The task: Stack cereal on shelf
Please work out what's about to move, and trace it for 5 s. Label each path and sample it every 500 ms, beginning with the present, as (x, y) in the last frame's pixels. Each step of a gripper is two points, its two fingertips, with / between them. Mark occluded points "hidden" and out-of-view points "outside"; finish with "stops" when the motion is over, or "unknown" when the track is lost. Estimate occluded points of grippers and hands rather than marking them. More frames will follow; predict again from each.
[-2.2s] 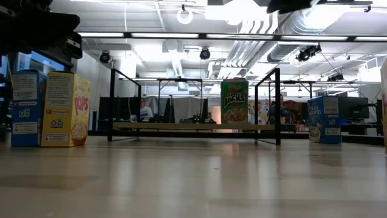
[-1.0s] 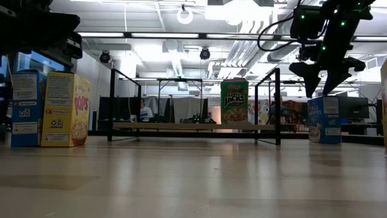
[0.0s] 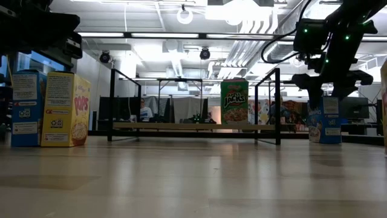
blue Rice Krispies box: (324, 120) (320, 110) (296, 61) (226, 42) (192, 70) (189, 86) (192, 96) (192, 102) stops
robot's right gripper: (312, 108)/(329, 107) (316, 107)/(325, 107) (297, 61)/(303, 61) (226, 19)/(229, 23) (183, 54)/(186, 55) (184, 81)/(186, 80) (189, 86)/(191, 87) (188, 89)/(189, 89) (187, 89)/(189, 88) (184, 85)/(187, 84) (189, 55)/(190, 59)

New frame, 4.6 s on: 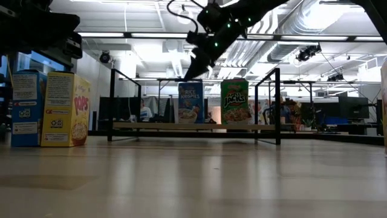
robot's left gripper: (78, 21)/(78, 21) (78, 21)/(78, 21) (78, 21)/(78, 21) (78, 20)/(78, 20) (92, 21)/(82, 13) (93, 3)/outside (94, 42)/(95, 22) (52, 58)/(63, 50) (43, 63)/(56, 56) (39, 68)/(54, 66) (39, 74)/(55, 73)
robot's right gripper: (184, 80)/(187, 79) (193, 53)/(194, 57) (230, 28)/(230, 34) outside/(247, 2) outside/(247, 5) outside/(247, 7) outside/(247, 10) (249, 4)/(246, 14) stops

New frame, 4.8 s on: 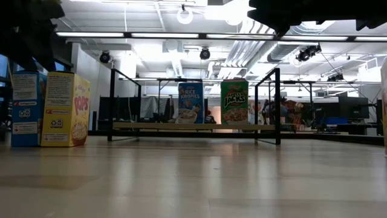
robot's left gripper: (38, 71)/(54, 71) (38, 78)/(54, 79) (38, 77)/(54, 79) (41, 70)/(56, 70) (44, 68)/(60, 69) (38, 69)/(59, 68) (37, 74)/(60, 75) (29, 73)/(54, 74) (35, 70)/(59, 69) (29, 81)/(55, 81) (34, 85)/(58, 83)

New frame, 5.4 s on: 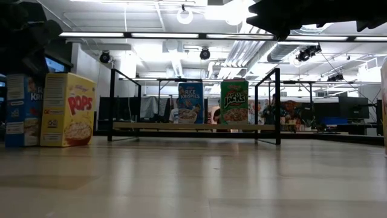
blue Rice Krispies box: (30, 110) (44, 72) (84, 27) (131, 11) (177, 48) (188, 78) (192, 99) stops
yellow Corn Pops box: (68, 110) (76, 109) (94, 120) (105, 137) stops
robot's left gripper: (40, 84)/(52, 83) (46, 58)/(52, 57) outside outside (182, 26)/(182, 25) (191, 68)/(190, 67) (194, 84)/(194, 83) (191, 86)/(192, 86) (195, 78)/(197, 77) (194, 54)/(197, 53) (174, 16)/(178, 9)
robot's right gripper: (248, 10)/(246, 20) (248, 11)/(246, 21) (246, 16)/(244, 26) stops

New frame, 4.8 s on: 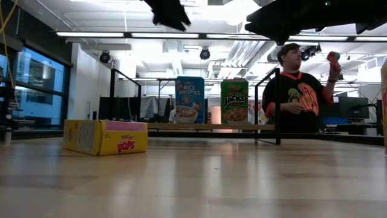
robot's left gripper: (184, 30)/(188, 24) (154, 9)/outside (130, 15)/(127, 3) (130, 22)/(128, 10) stops
robot's right gripper: (246, 18)/(244, 27) (246, 19)/(244, 28) (246, 19)/(244, 28) (246, 19)/(244, 28) outside/(243, 8) outside/(314, 11) outside outside outside outside/(377, 36) outside/(366, 30)

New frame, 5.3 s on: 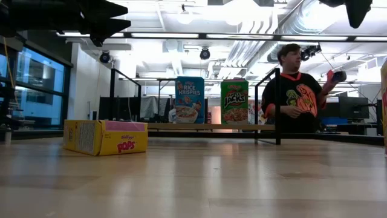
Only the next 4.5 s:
robot's right gripper: outside/(358, 28) outside/(358, 28) outside/(348, 31) outside/(368, 29) outside/(376, 43) outside/(386, 65) outside/(382, 70) outside/(386, 72) outside/(373, 72) outside/(375, 84)

